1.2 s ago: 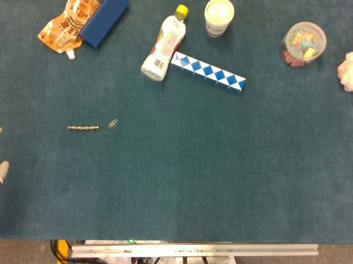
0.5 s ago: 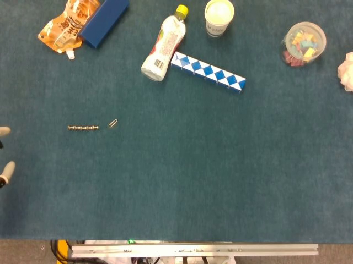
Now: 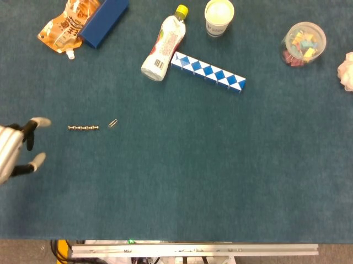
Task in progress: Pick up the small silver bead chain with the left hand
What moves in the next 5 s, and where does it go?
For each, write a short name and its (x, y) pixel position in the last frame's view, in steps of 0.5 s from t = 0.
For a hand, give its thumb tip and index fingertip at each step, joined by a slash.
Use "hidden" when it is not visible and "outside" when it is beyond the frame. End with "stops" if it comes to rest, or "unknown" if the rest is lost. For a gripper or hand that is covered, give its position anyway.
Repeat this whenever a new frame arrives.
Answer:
left robot hand: (43, 155)/(49, 123) (65, 139)/(70, 117) (77, 135)/(79, 119) (84, 133)/(85, 122) (86, 131)/(87, 121) (86, 133)/(87, 123) (88, 135)/(88, 126) (89, 134)/(88, 127) (90, 132)/(89, 126) (92, 130)/(91, 124) (99, 127)/(97, 121)

